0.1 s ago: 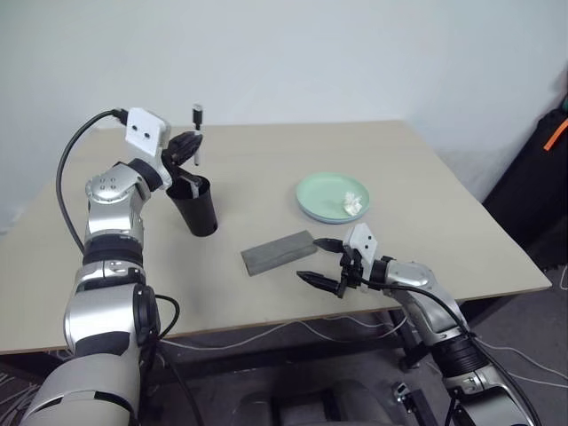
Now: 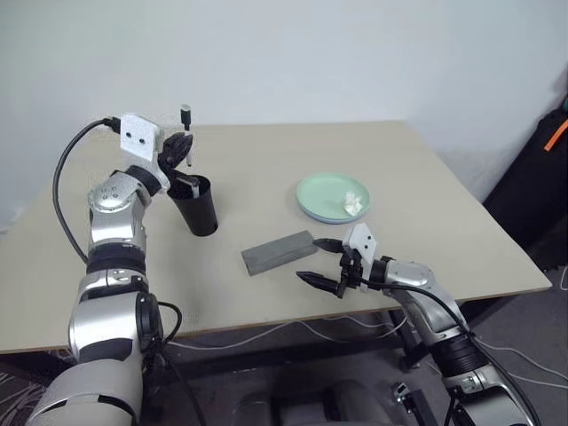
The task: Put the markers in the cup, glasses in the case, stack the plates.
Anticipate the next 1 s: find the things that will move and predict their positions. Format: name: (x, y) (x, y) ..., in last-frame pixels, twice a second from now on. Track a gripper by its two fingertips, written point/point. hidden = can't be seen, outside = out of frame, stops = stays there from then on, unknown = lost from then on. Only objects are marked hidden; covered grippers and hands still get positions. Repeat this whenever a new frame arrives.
white marker with black cap: (187, 135) (197, 166) hidden
left gripper: (184, 133)/(193, 135) (193, 155)/(203, 159) (189, 151)/(217, 161)

